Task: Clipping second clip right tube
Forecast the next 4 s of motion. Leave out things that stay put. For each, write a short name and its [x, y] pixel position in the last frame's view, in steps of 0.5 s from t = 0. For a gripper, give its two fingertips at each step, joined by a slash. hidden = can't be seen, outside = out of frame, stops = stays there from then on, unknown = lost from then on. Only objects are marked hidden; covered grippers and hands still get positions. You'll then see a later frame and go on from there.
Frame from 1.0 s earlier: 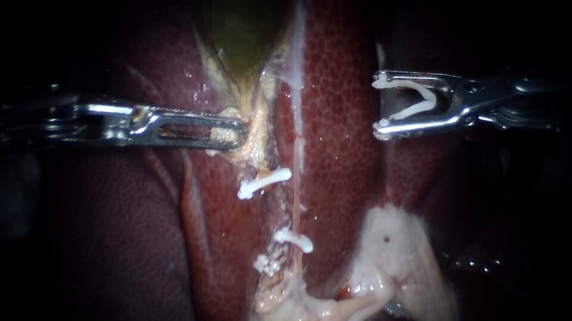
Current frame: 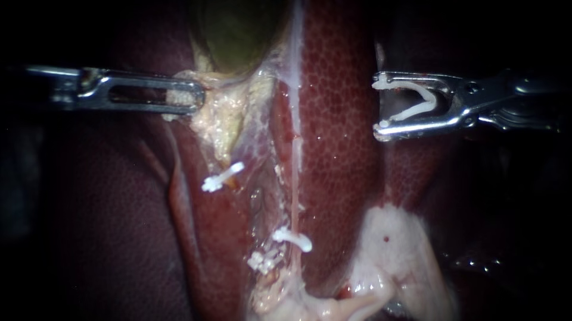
white surgical clip: [408, 102] [406, 104] [379, 134] [345, 177] [317, 218] [304, 219] [295, 222] [287, 228] [282, 232]
white surgical clip: [223, 177] [207, 170] [201, 167] stops
left gripper: [205, 95]/[202, 101] [188, 85]/[185, 91] [181, 81]/[179, 87] [181, 82]/[178, 88] stops
right gripper: [374, 79]/[375, 134] [373, 81]/[374, 135] [348, 111]/[348, 164] [317, 156]/[317, 207] [291, 198]/[294, 245] [279, 201]/[281, 246] [270, 210]/[272, 245] [263, 223]/[264, 243] [257, 233]/[258, 242]

